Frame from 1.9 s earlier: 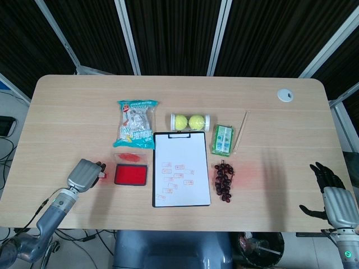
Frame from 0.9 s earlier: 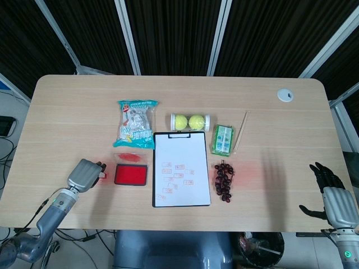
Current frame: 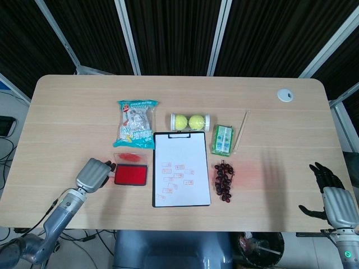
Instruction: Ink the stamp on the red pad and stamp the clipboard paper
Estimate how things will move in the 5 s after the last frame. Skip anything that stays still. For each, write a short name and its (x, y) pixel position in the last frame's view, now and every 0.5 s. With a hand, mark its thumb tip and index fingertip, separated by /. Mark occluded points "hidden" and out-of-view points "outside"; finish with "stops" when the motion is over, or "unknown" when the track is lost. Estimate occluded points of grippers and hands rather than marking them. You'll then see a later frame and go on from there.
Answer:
small white and red stamp: (108, 173) (123, 170) (128, 174) (129, 176) (128, 176) (123, 171) (121, 171) (121, 171) hidden hidden hidden
left robot hand: (107, 177)/(113, 167) (123, 173)/(129, 163) (128, 176)/(134, 167) (129, 178)/(135, 168) (128, 178)/(134, 168) (124, 174)/(130, 164) (122, 173)/(129, 163) (121, 174)/(129, 164) (132, 173)/(140, 163) (152, 177)/(160, 167) (169, 185)/(177, 176)

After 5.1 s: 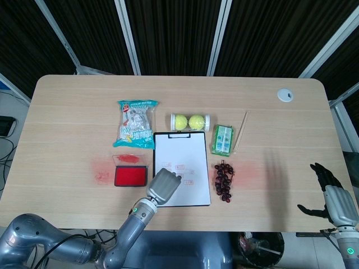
left robot hand: (172, 187)/(180, 178) (183, 197)/(191, 188) (183, 197)/(191, 188) (183, 197)/(191, 188) (181, 197)/(190, 189) (180, 198)/(189, 190) (180, 198)/(189, 190) (180, 197)/(189, 189) (181, 192)/(190, 184) (171, 182)/(180, 172) (141, 170)/(149, 159)

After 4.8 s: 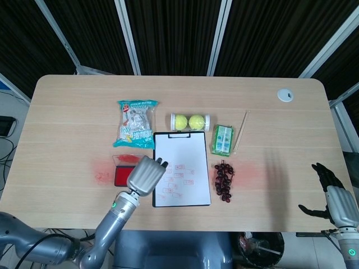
small white and red stamp: hidden (116, 161) (107, 167) (101, 172) (101, 174) (100, 174) stops
left robot hand: (158, 174)/(167, 163) (115, 164)/(122, 152) (107, 169)/(114, 157) (100, 174)/(108, 163) (102, 177)/(110, 165) (101, 177)/(108, 165) (100, 177)/(107, 165) (99, 177)/(106, 165) (98, 177)/(106, 163) (97, 178)/(106, 161) (87, 182)/(96, 151)

